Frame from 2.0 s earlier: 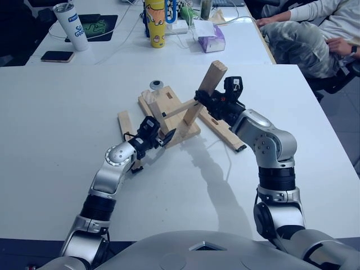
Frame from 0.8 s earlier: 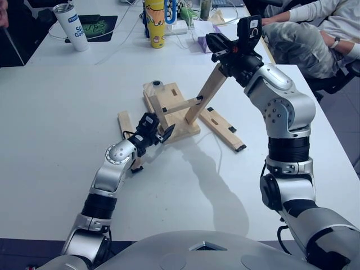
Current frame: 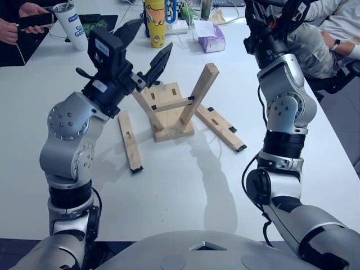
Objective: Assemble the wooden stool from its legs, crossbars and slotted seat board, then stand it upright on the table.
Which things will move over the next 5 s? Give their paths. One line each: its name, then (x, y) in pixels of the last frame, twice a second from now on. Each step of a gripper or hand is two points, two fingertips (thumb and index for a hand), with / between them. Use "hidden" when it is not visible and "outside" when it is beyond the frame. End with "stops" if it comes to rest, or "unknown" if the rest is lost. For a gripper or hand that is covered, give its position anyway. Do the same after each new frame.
left gripper: (142, 19)/(172, 43) (137, 26)/(164, 39) (101, 6)/(132, 11) (94, 82)/(118, 84) (111, 105)/(124, 105) (129, 107)/(134, 107) (139, 106)/(143, 106) (142, 114)/(146, 115) (148, 133)/(152, 134) (153, 132)/(157, 133) (149, 127)/(153, 128)
right gripper: (247, 0)/(253, 0) (242, 12)/(247, 11) (229, 36)/(233, 35) (229, 82)/(233, 81) (228, 90)/(231, 89) (222, 88)/(225, 87) (206, 93)/(209, 90) (199, 110)/(202, 107) (209, 100)/(211, 98) (235, 70)/(238, 68) outside

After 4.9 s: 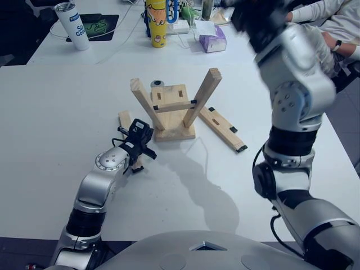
partly assembled wooden stool: (174, 107) (175, 106) (175, 106) (176, 107) (175, 105) (169, 113) (163, 122) (161, 123) (162, 122) (169, 115) (179, 107)
slotted wooden leg: (220, 127) (220, 127) (220, 127) (222, 127) (222, 125) (224, 127) (227, 129) (227, 129) (227, 129) (229, 130) (233, 130)
short wooden crossbar with black ends: (222, 120) (224, 119) (224, 119) (226, 120) (226, 119) (229, 120) (233, 120) (233, 120) (233, 120) (238, 120) (246, 121)
left gripper: (150, 128)/(154, 129) (145, 123)/(148, 124) outside (141, 38)/(145, 39) (96, 13)/(100, 12) (93, 49)/(98, 48) (91, 85)/(96, 84) (130, 128)/(133, 129) (160, 154)/(162, 156) (163, 138)/(165, 140) (161, 116)/(163, 118)
right gripper: outside (188, 44)/(192, 43) (187, 42)/(191, 40) (190, 43)/(193, 42) (230, 0)/(235, 0) (213, 43)/(217, 42) (197, 86)/(199, 84) (197, 114)/(198, 112) (198, 129)/(199, 127) (189, 135)/(191, 133) (192, 126)/(193, 124)
hand of person in light sweatshirt on the left: outside (259, 24)/(254, 21) (259, 23)/(253, 21) (260, 25)/(255, 23) (260, 20)/(254, 16) (262, 21)/(256, 19) (264, 21)/(258, 22) (264, 21)/(258, 22) (263, 22)/(257, 22) (268, 22)/(261, 22) (278, 22)/(273, 22)

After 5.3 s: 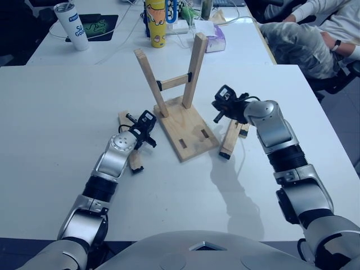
slotted wooden leg: (233, 130) (233, 130) (233, 130) (233, 130) (227, 130) stops
short wooden crossbar with black ends: (246, 121) (246, 121) (246, 121) (246, 121) (246, 121) (246, 121) (246, 121) (246, 121) (254, 110) (231, 96) (201, 80)
left gripper: (152, 116)/(155, 118) (152, 115)/(155, 116) (146, 114)/(149, 115) (145, 115)/(148, 116) (145, 115)/(148, 116) (145, 115)/(148, 116) (145, 115)/(148, 116) (146, 115)/(148, 116) (146, 115)/(149, 116) (156, 95)/(160, 96) (167, 71)/(173, 70)
right gripper: (211, 103)/(214, 101) (199, 129)/(200, 127) (255, 86)/(259, 84) (240, 121)/(244, 119) (227, 116)/(233, 113) (247, 108)/(253, 106) (241, 121)/(249, 119) (240, 130)/(249, 129) (249, 121)/(257, 120) (231, 110)/(239, 106) (206, 99)/(215, 90)
hand of person in light sweatshirt on the left: (286, 22)/(281, 23) (284, 22)/(278, 23) (268, 22)/(258, 22) stops

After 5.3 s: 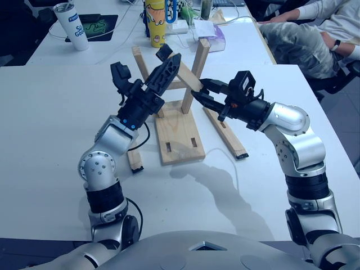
short wooden crossbar with black ends: (182, 71) (183, 74) (181, 75) (150, 83) (119, 118) (112, 128) (114, 127) (118, 125) (122, 124) (127, 123) (127, 121)
left gripper: (174, 57)/(181, 54) (166, 49)/(174, 48) (161, 49)/(169, 49) (127, 61)/(134, 61) (97, 102)/(103, 102) (91, 114)/(98, 114) (93, 114)/(100, 114) (98, 112)/(105, 112) (104, 111)/(113, 111) (111, 109)/(121, 110) (85, 34)/(97, 35)
right gripper: (191, 92)/(200, 80) (190, 94)/(199, 82) (189, 94)/(197, 81) (214, 65)/(225, 57) (242, 85)/(247, 83) (243, 93)/(246, 93) (241, 94)/(244, 94) stops

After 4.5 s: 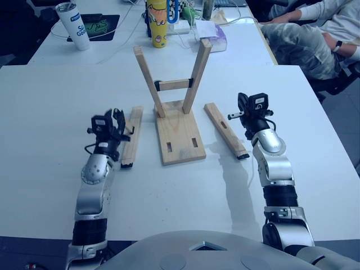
slotted wooden leg: (132, 137) (132, 137) (132, 137) (132, 137) (132, 137) (134, 137) (135, 134) (99, 71) (122, 34) (165, 40) (191, 56)
short wooden crossbar with black ends: (127, 123) (127, 121) (128, 121) (128, 121) (128, 121) (129, 121) (128, 120) (83, 63) (100, 22) (142, 31) (168, 59)
left gripper: (111, 109)/(121, 110) (85, 34)/(97, 35) (122, 94)/(126, 93) (104, 115)/(108, 115) (106, 137)/(114, 138) (121, 143)/(139, 147) (124, 142)/(139, 146) (89, 89)/(109, 90) (107, 50)/(132, 57) (143, 54)/(165, 66) (163, 74)/(179, 89)
right gripper: (238, 93)/(242, 93) (238, 93)/(241, 93) (238, 92)/(241, 92) (238, 92)/(242, 91) (238, 93)/(242, 92) (238, 94)/(241, 93) (237, 93)/(240, 92) (238, 60)/(243, 59) (213, 23)/(225, 24) (201, 7)/(216, 8) (208, 1)/(223, 1)
hand of person in light sweatshirt on the left: (269, 23)/(259, 23) (268, 22)/(258, 22) (268, 23)/(258, 23) (272, 22)/(264, 21) (271, 22)/(263, 22) (272, 22)/(265, 23) (275, 21)/(269, 22) (271, 21)/(263, 21) (268, 21)/(260, 21) outside outside

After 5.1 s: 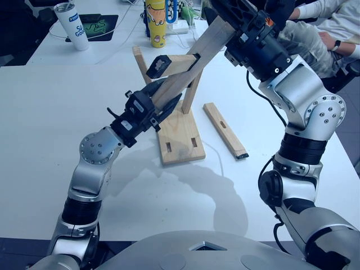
partly assembled wooden stool: (175, 110) (175, 110) (175, 110) (175, 110) (175, 110) (172, 111) (178, 103) (184, 96) stops
slotted wooden leg: (196, 60) (197, 58) (196, 59) (210, 79) (226, 113) (226, 118) (226, 105) (222, 101) (225, 100) stops
short wooden crossbar with black ends: (173, 64) (170, 65) (168, 62) (183, 84) (200, 121) (200, 115) (199, 109) (197, 112) (200, 110) stops
left gripper: (166, 78)/(182, 93) (163, 78)/(180, 93) (160, 75)/(177, 93) (142, 98)/(160, 113) (143, 130)/(159, 142) (143, 129)/(159, 141) (143, 128)/(159, 141) (145, 126)/(161, 138) stops
right gripper: (209, 0)/(224, 0) (207, 1)/(223, 0) (206, 8)/(223, 9) (219, 46)/(232, 46) (228, 87)/(241, 85) (233, 93)/(246, 93) (231, 79)/(244, 78) (220, 79)/(232, 75) (246, 38)/(261, 38) (244, 61)/(259, 59) (235, 99)/(250, 95)
hand of person in light sweatshirt on the left: outside outside outside (269, 20)/(261, 21) (268, 20)/(259, 21) (268, 20)/(259, 21) (321, 24)/(318, 30) (307, 38)/(296, 46) (294, 34)/(284, 43) outside outside
hand of person in light sweatshirt on the right: (318, 32)/(320, 37) (318, 32)/(320, 37) (318, 32)/(320, 37) (318, 32)/(320, 37) (317, 32)/(318, 37) (316, 32)/(318, 37) (316, 34)/(318, 38) (319, 35)/(320, 39) (314, 31)/(313, 35) (315, 29)/(313, 34) (316, 28)/(315, 33)

